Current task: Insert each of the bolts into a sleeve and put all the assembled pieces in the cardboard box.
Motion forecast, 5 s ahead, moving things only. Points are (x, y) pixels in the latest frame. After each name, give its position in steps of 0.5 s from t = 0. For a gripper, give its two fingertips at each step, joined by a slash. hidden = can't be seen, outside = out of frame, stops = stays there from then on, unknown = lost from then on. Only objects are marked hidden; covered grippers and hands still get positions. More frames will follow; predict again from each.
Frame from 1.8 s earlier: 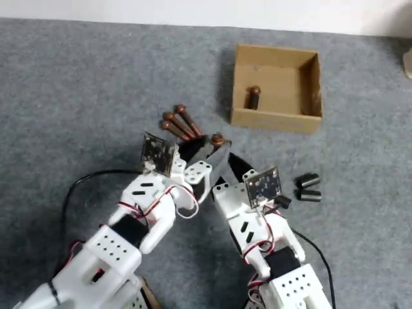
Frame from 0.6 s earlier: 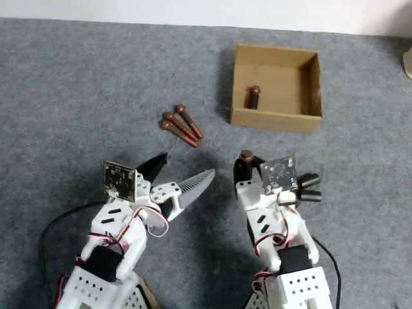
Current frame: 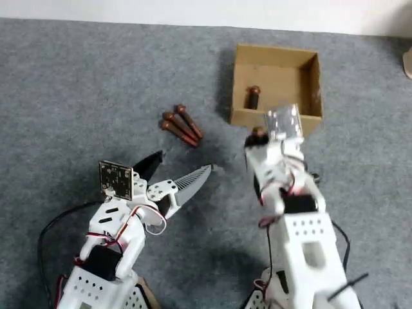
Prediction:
copper bolt: (259, 142) (273, 98) (272, 86) (268, 93) (266, 98) stops
black sleeve: (259, 145) hidden hidden hidden (265, 100) stops
black sleeve: (308, 180) (308, 180) (308, 180) (308, 180) (308, 180) (308, 180) (308, 180) (308, 180) (308, 181) (309, 184) (305, 195)
black sleeve: hidden hidden (310, 196) hidden hidden hidden hidden (310, 196) (309, 196) (308, 200) (308, 226)
left gripper: (162, 151)/(212, 165) (162, 151)/(212, 165) (162, 151)/(212, 165) (163, 151)/(212, 166) (163, 151)/(212, 167) (163, 151)/(212, 167) (163, 151)/(212, 167) (163, 151)/(212, 167) (161, 151)/(210, 166) (152, 149)/(202, 160) (140, 146)/(161, 144)
right gripper: (250, 138)/(265, 135) (267, 98)/(280, 98) (266, 88)/(279, 87) (263, 94)/(277, 94) (268, 94)/(284, 95) (284, 110)/(300, 117) (295, 139)/(308, 150) (300, 171)/(309, 184) (304, 177)/(312, 193) (305, 179)/(312, 193) (303, 189)/(309, 200)

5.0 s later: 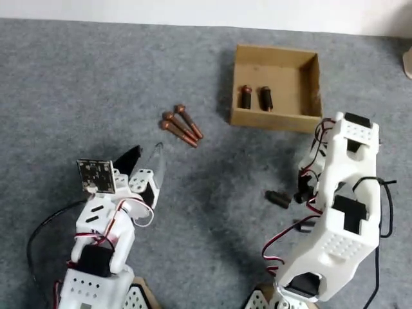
copper bolt: (179, 133) (179, 133) (179, 133) (179, 133) (179, 133) (179, 133) (179, 133) (179, 133) (178, 136) (173, 130) (167, 124)
black sleeve: (305, 195) (296, 178) (279, 178) (274, 185) (271, 187) (270, 188) hidden hidden hidden hidden hidden
left gripper: (140, 146)/(161, 144) (144, 147)/(161, 144) (160, 148)/(178, 145) (158, 148)/(174, 140) (155, 147)/(170, 136) (163, 137)/(177, 126) (166, 133)/(179, 124) (167, 132)/(180, 122) (169, 136)/(175, 130) (165, 128)/(172, 124) (162, 120)/(169, 117)
right gripper: (303, 189)/(309, 200) (292, 171)/(299, 183) (272, 171)/(281, 183) (270, 180)/(278, 192) (268, 182)/(276, 193) (268, 182)/(276, 192) (270, 179)/(279, 189) (270, 179)/(279, 189) (270, 179)/(279, 189) (267, 177)/(276, 187) (263, 175)/(273, 184)

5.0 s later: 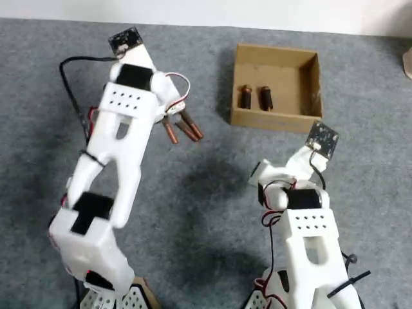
copper bolt: (167, 124) (158, 129) (163, 128) (187, 117) (209, 113) (221, 118) (218, 125) (220, 131) (223, 137) (223, 140) (223, 142)
black sleeve: hidden hidden hidden (241, 156) (226, 160) (229, 164) stops
left gripper: (162, 120)/(169, 117) (153, 126)/(162, 123) (160, 124)/(169, 123) (189, 113)/(196, 115) (209, 108)/(216, 110) (222, 114)/(230, 115) (219, 120)/(228, 122) (220, 127)/(229, 128) (223, 133)/(232, 134) (222, 136)/(232, 137) (221, 138)/(231, 140)
right gripper: (263, 175)/(273, 184) (256, 165)/(268, 170) (247, 156)/(260, 157) (233, 150)/(247, 147) (218, 154)/(232, 151) (222, 158)/(234, 154) stops

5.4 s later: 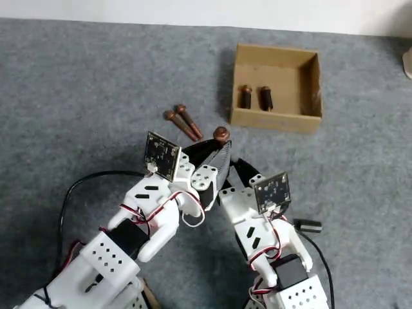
copper bolt: (222, 144) (225, 149) (244, 157) (253, 169) (260, 170) (270, 135) (287, 101) (289, 84) (284, 96) (285, 101) (285, 102)
black sleeve: (228, 164) (226, 164) (244, 164) (253, 173) (260, 173) (267, 145) hidden hidden hidden (285, 105) (285, 105)
left gripper: (220, 140)/(230, 142) (218, 140)/(259, 163) (198, 146)/(248, 169) (176, 152)/(225, 165) (162, 155)/(210, 163) stops
right gripper: (221, 161)/(234, 158) (219, 159)/(233, 155) (235, 155)/(250, 152) (244, 165)/(260, 163) (251, 166)/(267, 164) (262, 132)/(277, 131) (280, 102)/(294, 103) (282, 87)/(295, 88) (278, 97)/(292, 98) (283, 97)/(299, 99) (289, 106)/(305, 113)

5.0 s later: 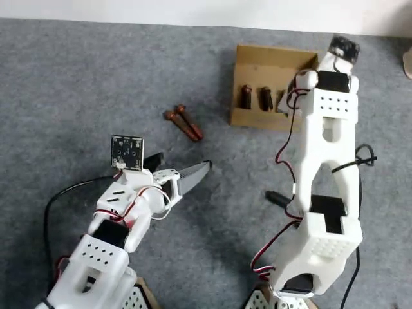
left gripper: (163, 153)/(210, 162) (163, 153)/(210, 162) (163, 153)/(210, 162) (163, 153)/(210, 162) (163, 153)/(210, 162) (163, 153)/(210, 162) (163, 153)/(210, 162) (154, 149)/(190, 154) (147, 142)/(164, 140) (153, 139)/(167, 134) (167, 131)/(180, 124)
right gripper: (289, 106)/(305, 113) (288, 136)/(301, 146) (284, 165)/(297, 178) (284, 180)/(299, 186) (285, 198)/(300, 190) (281, 206)/(293, 194) (278, 206)/(286, 196) (275, 201)/(286, 195) (258, 191)/(270, 187) (254, 194)/(267, 191) (254, 194)/(267, 191)

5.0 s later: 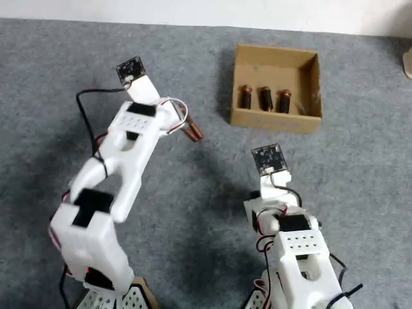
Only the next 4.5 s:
copper bolt: (181, 126) (180, 127) (173, 133) (182, 123) (196, 112) (214, 124) (227, 133) (230, 134) (234, 134) (243, 142)
black sleeve: hidden hidden (261, 195) (257, 180) (244, 162) (240, 163) (238, 164) (238, 164) (239, 165) (247, 163)
left gripper: (167, 131)/(180, 124) (169, 131)/(182, 123) (169, 132)/(176, 129) (177, 118)/(185, 117) (192, 104)/(202, 102) (210, 111)/(220, 110) (224, 117)/(233, 116) (227, 119)/(236, 118) (230, 119)/(239, 118) (240, 131)/(250, 131)
right gripper: (254, 194)/(267, 191) (255, 193)/(267, 190) (256, 191)/(268, 189) (250, 181)/(263, 177) (236, 163)/(250, 159) (232, 164)/(246, 159) (229, 164)/(244, 160) (229, 164)/(244, 160) (230, 164)/(245, 160) (240, 162)/(254, 158)

